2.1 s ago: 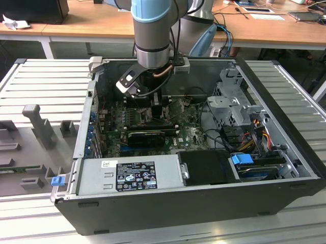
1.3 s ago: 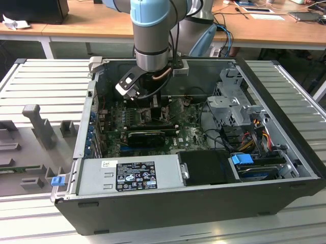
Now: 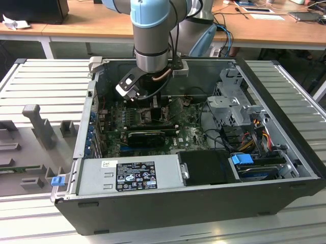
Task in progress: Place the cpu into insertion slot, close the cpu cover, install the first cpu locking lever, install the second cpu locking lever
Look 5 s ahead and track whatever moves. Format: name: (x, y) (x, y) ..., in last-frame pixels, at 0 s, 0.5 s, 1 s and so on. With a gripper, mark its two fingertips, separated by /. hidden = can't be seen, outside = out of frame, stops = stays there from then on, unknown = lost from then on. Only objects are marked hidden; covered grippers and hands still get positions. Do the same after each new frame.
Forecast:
gripper: (156, 123)/(154, 111) (156, 123)/(154, 111) (156, 122)/(154, 110) (156, 122)/(154, 110) (156, 122)/(155, 110) (156, 119)/(155, 107) (156, 117)/(155, 111) (156, 114)/(156, 114) stops

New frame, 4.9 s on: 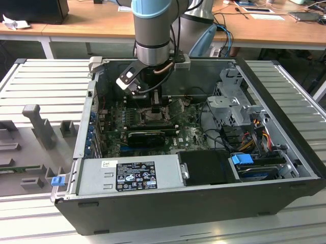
gripper: (156, 113)/(156, 113) (158, 113)/(158, 113) (157, 113)/(157, 112) (157, 110)/(157, 110) (158, 109)/(158, 109) (159, 107)/(159, 107) (159, 105)/(159, 105) (160, 103)/(160, 103) (161, 100)/(161, 100) (163, 100)/(163, 99) (166, 99)/(165, 99)

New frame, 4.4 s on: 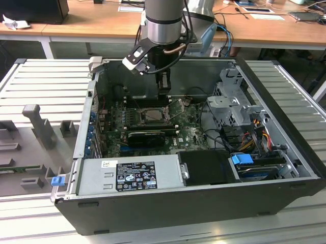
gripper: (162, 100)/(162, 99) (165, 99)/(165, 99) (169, 98)/(169, 98) (174, 98)/(174, 98) (178, 99)/(178, 99) (179, 100)/(179, 100) (182, 101)/(182, 101) (185, 102)/(185, 101) (189, 104)/(189, 103) stops

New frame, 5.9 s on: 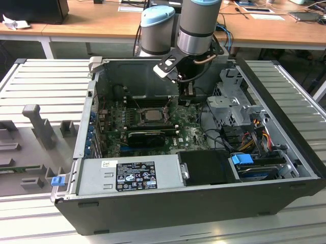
metal cpu cover: (169, 107) (168, 106) (166, 106) (165, 106) (163, 108) (159, 110) (156, 113) (154, 115) stops
gripper: (182, 105)/(182, 105) (178, 105)/(178, 105) (175, 105)/(175, 105) (173, 105)/(173, 105) (171, 105)/(171, 105) (171, 105)/(171, 105) (170, 107)/(170, 106) (169, 108)/(169, 107) (167, 108)/(167, 108) (164, 110)/(164, 110) (160, 111)/(160, 111)

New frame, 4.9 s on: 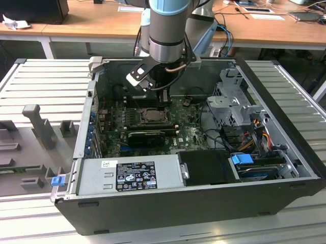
gripper: (161, 111)/(161, 111) (158, 111)/(158, 111) (156, 111)/(156, 111) (156, 111)/(156, 111) (156, 110)/(156, 110) (156, 109)/(156, 109) (156, 108)/(156, 108) (156, 105)/(156, 105) stops

